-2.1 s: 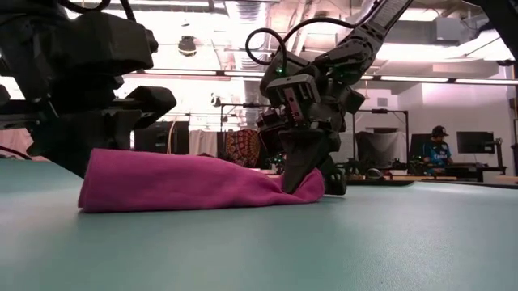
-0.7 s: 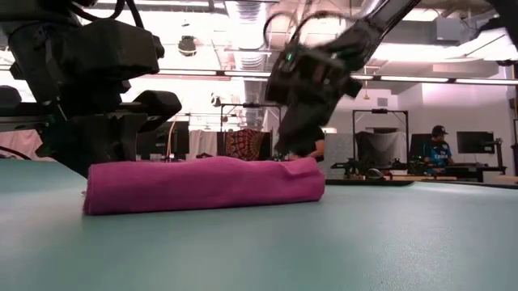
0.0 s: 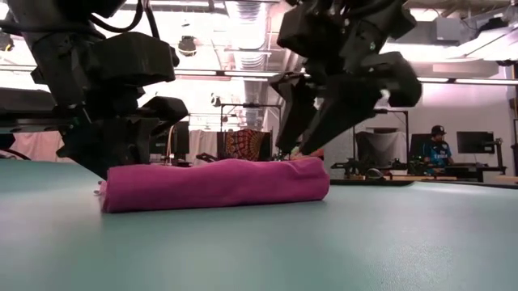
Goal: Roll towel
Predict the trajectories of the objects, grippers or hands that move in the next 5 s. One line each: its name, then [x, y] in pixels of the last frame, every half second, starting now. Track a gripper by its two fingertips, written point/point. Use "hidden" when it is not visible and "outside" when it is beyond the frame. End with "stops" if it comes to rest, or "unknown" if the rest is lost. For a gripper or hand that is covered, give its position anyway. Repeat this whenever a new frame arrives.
magenta towel: [215, 185] [215, 185] [215, 185] [215, 185] [216, 183] [220, 177] [223, 172] [215, 177] [203, 181] [192, 176] [186, 176]
robot's left gripper: [148, 202]/[148, 202] [145, 203]/[145, 203] [143, 204]/[143, 204] [138, 207]/[138, 207] [139, 207]/[139, 207] [144, 204]/[144, 204] [145, 204]/[145, 204] [139, 204]/[139, 204] [130, 195]/[130, 195] [128, 194]/[128, 194] [141, 166]/[141, 166]
robot's right gripper: [302, 152]/[279, 145] [310, 159]/[279, 143] [310, 166]/[284, 153] [317, 179]/[288, 165] [314, 201]/[294, 188] [311, 178]/[310, 178] [310, 150]/[310, 151] [309, 179]/[309, 180] [301, 196]/[301, 197] [298, 175]/[298, 176] [292, 187]/[292, 188]

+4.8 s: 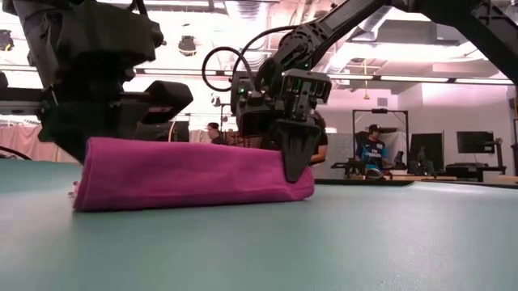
magenta towel: [188, 175] [182, 176] [176, 177] [171, 179] [174, 183] [177, 186] [178, 188] [176, 188] [167, 188] [157, 189] [152, 190]
robot's left gripper: [128, 191]/[128, 191] [137, 116]/[137, 116] [127, 91]/[127, 91] [108, 155]/[108, 155] [124, 157]/[124, 157] [109, 178]/[109, 178] [102, 202]/[102, 202] [90, 207]/[90, 207] [79, 208]/[79, 208] [57, 208]/[57, 208] [55, 208]/[55, 208]
robot's right gripper: [291, 178]/[291, 179] [289, 191]/[289, 192] [282, 193]/[282, 194] [279, 193]/[278, 194] [278, 193]/[278, 194] [279, 194]/[278, 194] [276, 194]/[274, 200] [278, 188]/[273, 194] [267, 144]/[254, 159] [211, 162]/[211, 162] [199, 180]/[199, 180]

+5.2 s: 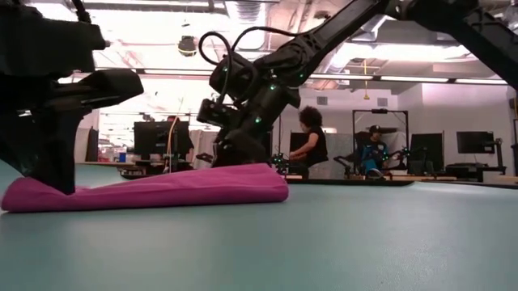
magenta towel: [151, 190] [152, 189] [160, 188] [169, 189] [176, 190] [182, 190] [188, 191] stops
robot's left gripper: [51, 207]/[51, 207] [72, 189]/[72, 189] [78, 193]/[78, 193] [101, 196]/[101, 196] [114, 194]/[114, 194] [125, 191]/[125, 191] [143, 102]/[143, 102] [126, 165]/[126, 165] [104, 206]/[104, 206] [101, 209]/[101, 209] [101, 209]/[101, 209]
robot's right gripper: [210, 193]/[210, 193] [237, 204]/[237, 204] [258, 212]/[258, 212] [244, 113]/[244, 113] [246, 122]/[246, 122] [237, 185]/[237, 185] [242, 197]/[242, 197] [244, 200]/[244, 200] [243, 163]/[243, 163] [315, 95]/[298, 99] [289, 176]/[265, 156]

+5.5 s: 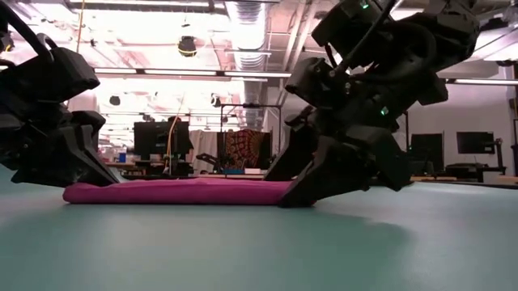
magenta towel: [189, 192] [188, 192] [185, 190] [221, 190] [244, 188] [252, 183] [260, 179] [267, 182] [265, 182] [262, 181] [260, 182]
robot's left gripper: [101, 210]/[101, 210] [99, 212]/[99, 212] [97, 209]/[97, 209] [107, 156]/[107, 156] [165, 137]/[165, 137] [173, 151]/[173, 151] [182, 192]/[182, 192] [174, 183]/[174, 183] [203, 163]/[203, 163] [193, 210]/[193, 210] [171, 227]/[171, 227]
robot's right gripper: [289, 227]/[270, 201] [291, 257]/[280, 235] [286, 243]/[285, 239] [322, 219]/[321, 220] [328, 185]/[328, 188] [325, 170]/[326, 173] [331, 163]/[332, 166] [342, 168]/[343, 171] [346, 165]/[347, 169] [339, 165]/[340, 168] [343, 170]/[345, 173]

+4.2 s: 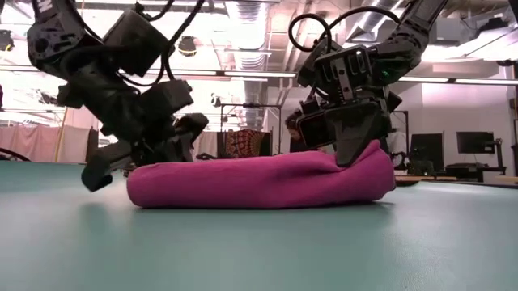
magenta towel: [263, 181] [261, 182] [259, 182] [259, 178] [257, 176] [255, 175] [255, 174] [256, 176] [259, 181] stops
robot's left gripper: [205, 185]/[205, 185] [187, 220]/[187, 220] [160, 229]/[160, 229] [155, 188]/[155, 188] [178, 110]/[178, 110] [178, 102]/[178, 102] [180, 147]/[180, 147] [187, 183]/[187, 183] [185, 193]/[185, 193] [185, 197]/[185, 197] [189, 189]/[189, 189]
robot's right gripper: [341, 162]/[342, 165] [338, 166]/[340, 170] [345, 171]/[347, 174] [340, 161]/[342, 164] [331, 158]/[333, 161] [321, 160]/[322, 163] [319, 157]/[321, 160] [311, 152]/[312, 155] [303, 167]/[310, 178] [318, 138]/[321, 151] [316, 151]/[307, 152]

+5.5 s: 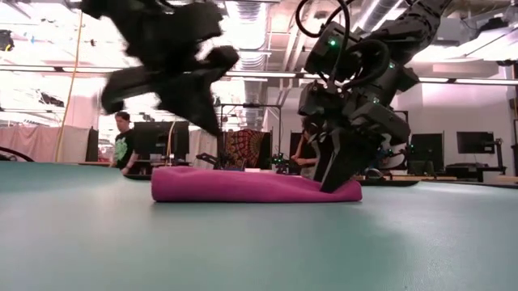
magenta towel: [253, 186] [255, 186] [256, 186] [256, 186] [259, 186] [259, 186] [257, 187] [261, 187] stops
robot's left gripper: [218, 137]/[218, 137] [235, 111]/[235, 111] [203, 161]/[203, 161] [192, 177]/[192, 177] [198, 179]/[198, 179] [199, 179]/[199, 179] [219, 133]/[219, 133] [204, 187]/[204, 187] [200, 198]/[200, 198] [200, 199]/[200, 199] [196, 204]/[196, 204]
robot's right gripper: [320, 189]/[310, 189] [318, 190]/[310, 190] [315, 188]/[311, 190] [302, 173]/[302, 176] [295, 130]/[293, 131] [312, 192]/[312, 192] [318, 210]/[319, 209] [317, 208]/[317, 208] [324, 154]/[324, 154] [326, 188]/[316, 168] [337, 235]/[334, 212]

